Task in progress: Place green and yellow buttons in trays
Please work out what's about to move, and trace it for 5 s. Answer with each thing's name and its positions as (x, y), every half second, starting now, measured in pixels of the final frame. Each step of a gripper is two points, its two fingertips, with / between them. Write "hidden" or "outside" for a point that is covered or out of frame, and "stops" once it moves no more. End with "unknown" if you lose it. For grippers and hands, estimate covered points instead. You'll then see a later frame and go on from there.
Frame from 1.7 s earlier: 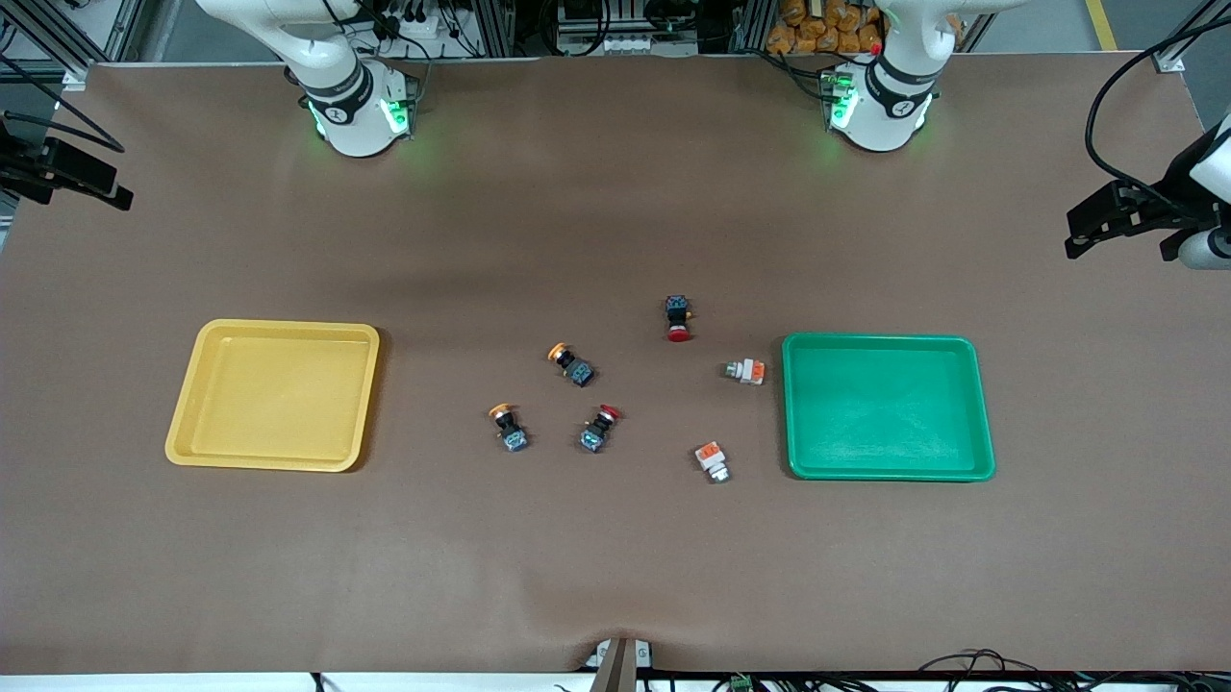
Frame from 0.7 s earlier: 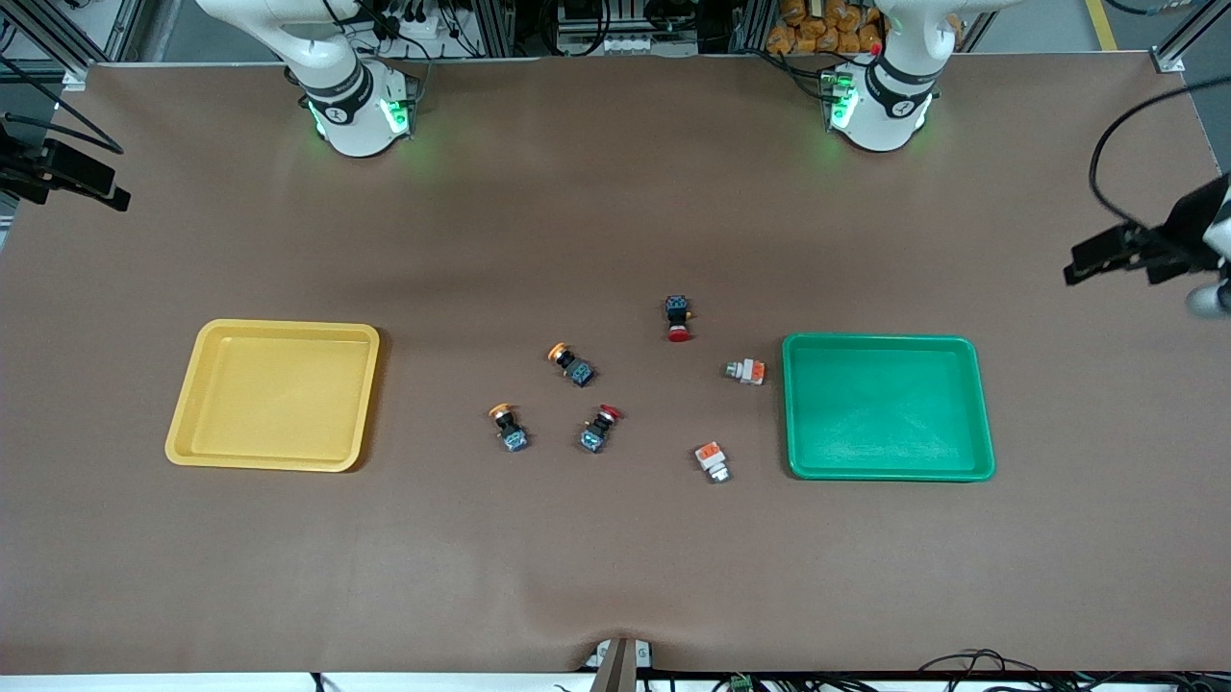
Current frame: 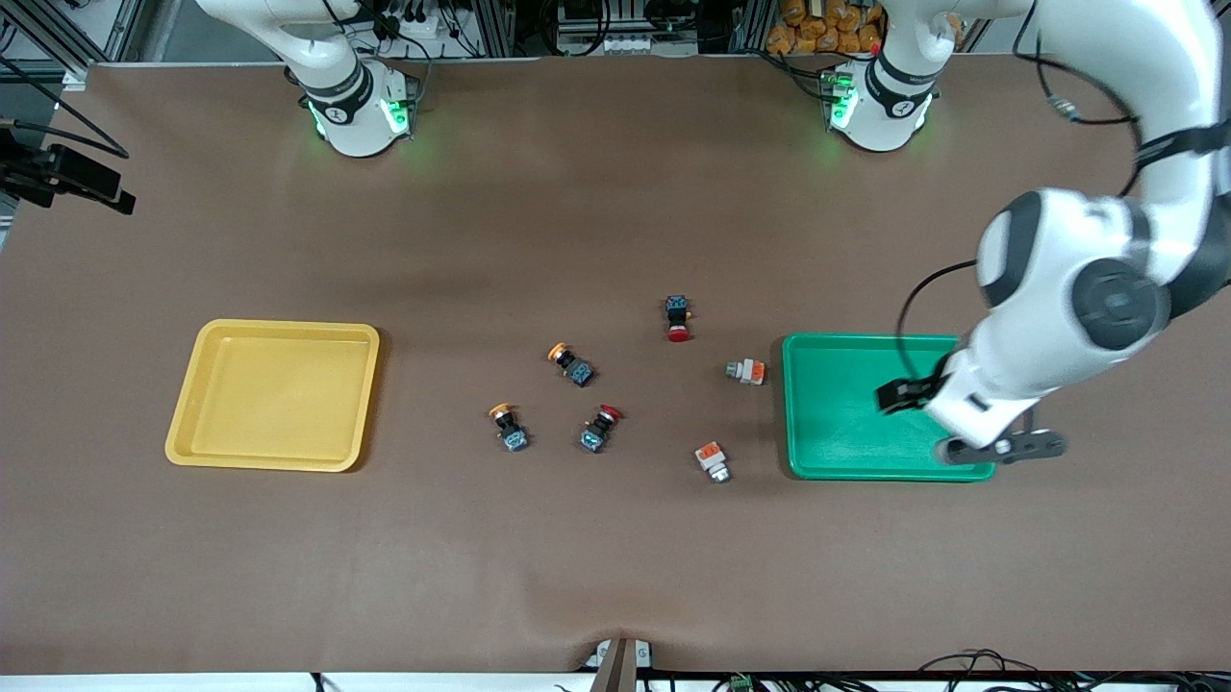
white and orange button: (712, 461) (712, 461) (712, 461) (712, 461) (712, 461) hidden hidden hidden (810, 431) hidden hidden
robot's left gripper: (893, 408)/(958, 402) (809, 445)/(867, 435) (740, 481)/(793, 470) (708, 501)/(759, 493) (697, 500)/(747, 492) (698, 490)/(746, 481) (705, 480)/(738, 473) (754, 471)/(770, 467) (818, 450)/(835, 448) (822, 440)/(853, 437) (777, 429)/(827, 407)
robot's right gripper: (56, 200)/(130, 206) (65, 205)/(139, 210) (80, 212)/(154, 216) (83, 212)/(157, 216) (87, 215)/(161, 218) (106, 226)/(179, 227) (203, 290)/(272, 284) (298, 358)/(357, 354) (414, 413)/(467, 397) (480, 433)/(529, 413) (491, 450)/(539, 430)

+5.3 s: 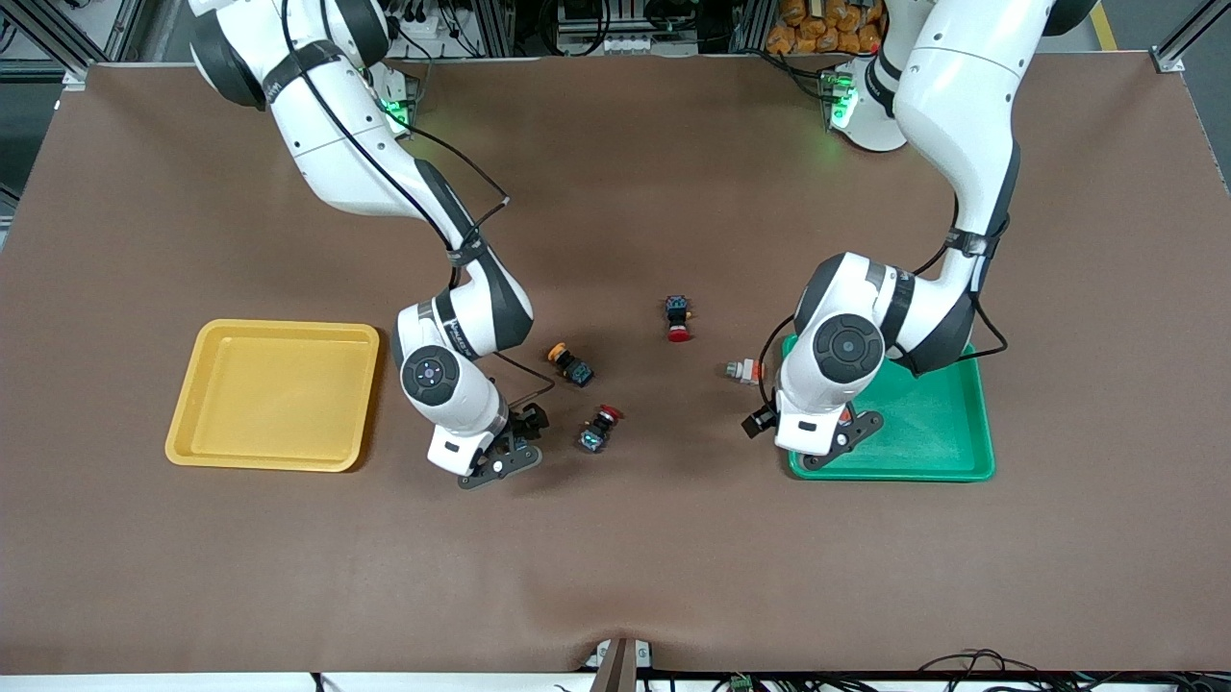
white and orange button: (746, 371) (746, 371) (746, 371) (752, 371) (757, 371) (774, 375) (843, 397) (912, 419) stops
yellow-capped black button: (510, 427) (510, 427) (446, 419) (400, 407) (354, 395) (317, 384) stops
robot's left gripper: (761, 426)/(805, 396) (738, 418)/(768, 377) (744, 415)/(768, 371) (734, 399)/(758, 356) (743, 388)/(755, 365) (774, 384)/(787, 364) (889, 401)/(908, 385) (912, 421)/(945, 401) (900, 430)/(948, 403) (931, 444)/(987, 419) (960, 416)/(1030, 405)
robot's right gripper: (489, 453)/(534, 434) (500, 445)/(520, 436) (436, 446)/(459, 439) (321, 420)/(344, 415) (281, 391)/(313, 385) (321, 401)/(370, 383) (457, 396)/(503, 364) (508, 391)/(550, 355) (534, 380)/(566, 336) (544, 391)/(571, 346) (563, 387)/(592, 345)

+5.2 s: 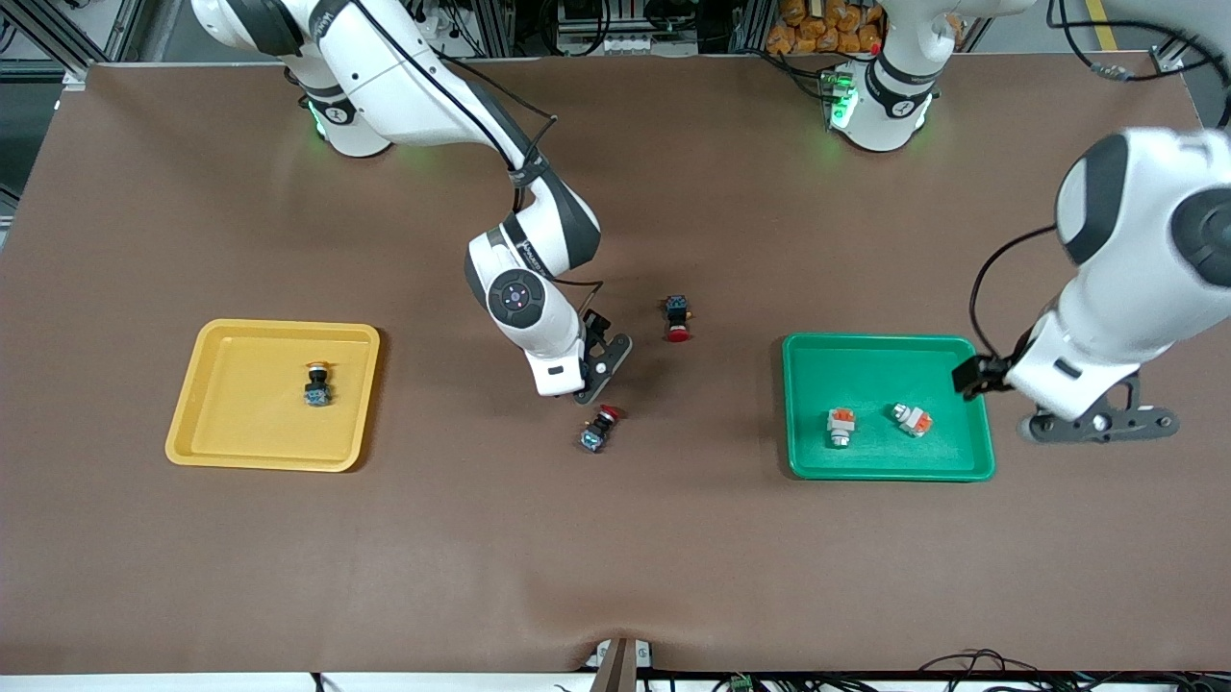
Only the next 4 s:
yellow-capped black button: hidden hidden hidden hidden (315, 409) (272, 408) (262, 408) stops
robot's left gripper: (970, 394)/(1045, 390) (1039, 279)/(1124, 281) (1063, 187)/(1150, 186) (1101, 212)/(1188, 208) (1099, 226)/(1187, 226) (1088, 228)/(1175, 228) (1084, 229)/(1170, 230) (1083, 228)/(1169, 229) (1070, 223)/(1153, 226)
robot's right gripper: (570, 382)/(599, 342) (567, 382)/(597, 343) (573, 376)/(588, 356) (526, 395)/(542, 377) (335, 424)/(356, 411) (233, 410)/(256, 400) (188, 399)/(236, 381) (105, 310)/(172, 300) (79, 215)/(152, 217)

